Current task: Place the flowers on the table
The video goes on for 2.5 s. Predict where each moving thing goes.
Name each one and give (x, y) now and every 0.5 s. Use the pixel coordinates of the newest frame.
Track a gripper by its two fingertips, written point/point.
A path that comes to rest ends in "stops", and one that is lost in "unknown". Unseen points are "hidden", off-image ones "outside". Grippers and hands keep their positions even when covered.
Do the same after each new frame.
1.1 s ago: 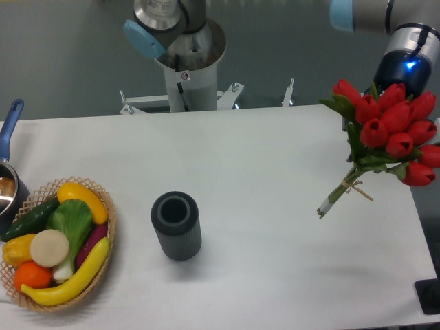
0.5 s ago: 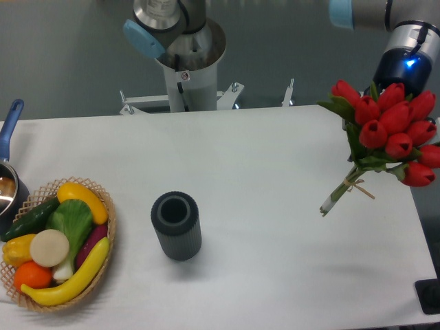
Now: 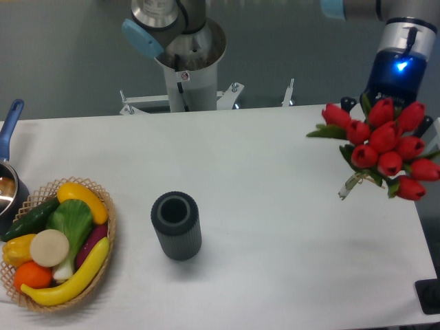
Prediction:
red tulip bouquet: (379, 149) (340, 191) (310, 218) (298, 237) (294, 241) (291, 245)
gripper: (384, 169)/(357, 162) (355, 191)/(333, 185) (334, 210)/(318, 200) (321, 226)/(307, 216) (325, 235)/(297, 213) (347, 225)/(311, 204)

